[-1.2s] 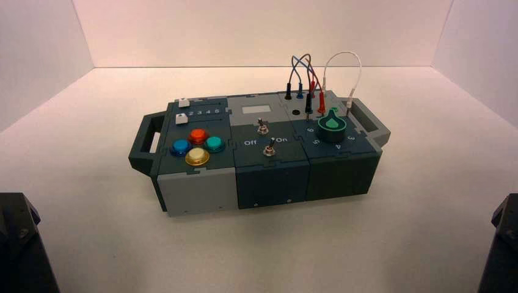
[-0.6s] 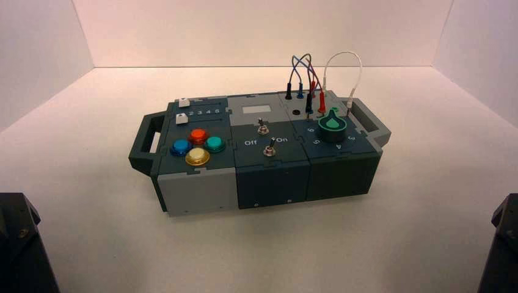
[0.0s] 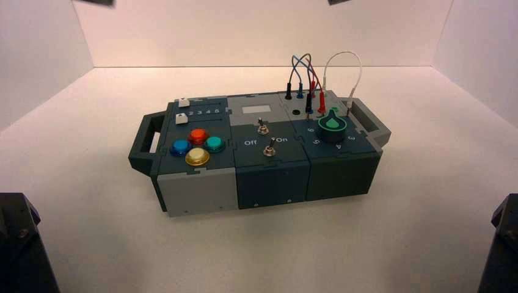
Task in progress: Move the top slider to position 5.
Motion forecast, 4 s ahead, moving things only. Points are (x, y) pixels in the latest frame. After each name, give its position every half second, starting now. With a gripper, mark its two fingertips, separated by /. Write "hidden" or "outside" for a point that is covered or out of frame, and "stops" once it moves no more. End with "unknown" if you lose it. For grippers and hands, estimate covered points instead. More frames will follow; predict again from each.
white slider knob: (184, 103) (184, 103) (184, 103) (184, 103) (184, 103) (185, 102) (195, 101) (203, 101) (213, 100)
robot's left gripper: outside (132, 36)/(132, 36) (151, 66)/(151, 66) (163, 76)/(163, 76) (171, 100)/(171, 100) (179, 97)/(179, 97) (189, 99)/(189, 99) (198, 97)/(198, 97) (208, 98)/(208, 98)
robot's right gripper: outside (332, 27)/(332, 27) (305, 48)/(305, 48) stops

